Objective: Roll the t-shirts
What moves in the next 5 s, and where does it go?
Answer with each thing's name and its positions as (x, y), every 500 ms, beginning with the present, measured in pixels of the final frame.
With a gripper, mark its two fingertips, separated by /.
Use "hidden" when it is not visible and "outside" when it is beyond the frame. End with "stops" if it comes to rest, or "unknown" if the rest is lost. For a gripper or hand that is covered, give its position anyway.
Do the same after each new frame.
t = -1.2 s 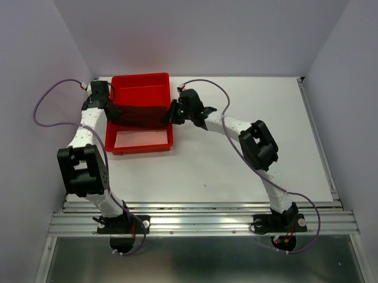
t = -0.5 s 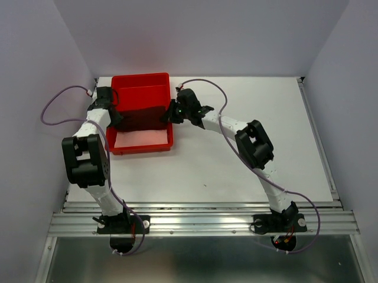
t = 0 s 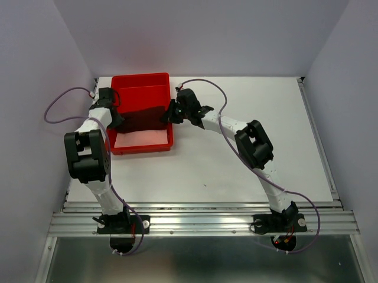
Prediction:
robot's left gripper: (115, 126)/(115, 126) (114, 123)/(114, 123) (114, 125)/(117, 124) (112, 123)/(120, 119) (111, 111)/(111, 111) (124, 118)/(124, 118) (122, 125)/(122, 125) (120, 116)/(120, 116) (121, 128)/(121, 128) (136, 104)/(136, 104) (147, 120)/(147, 120)
robot's right gripper: (163, 120)/(163, 120) (162, 119)/(163, 119) (159, 117)/(164, 118) (162, 115)/(170, 116) (164, 112)/(164, 112) (157, 119)/(157, 119) (160, 123)/(160, 123) (163, 110)/(163, 110) (170, 117)/(170, 117) (176, 113)/(177, 113) (185, 121)/(187, 121)

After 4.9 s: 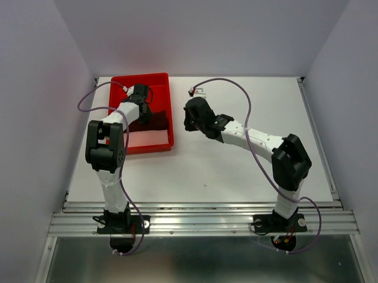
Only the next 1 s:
robot's left gripper: (147, 120)/(147, 120) (142, 100)/(142, 100) (146, 117)/(160, 113)
robot's right gripper: (185, 122)/(186, 122) (195, 119)/(214, 119) (241, 141)/(261, 148)

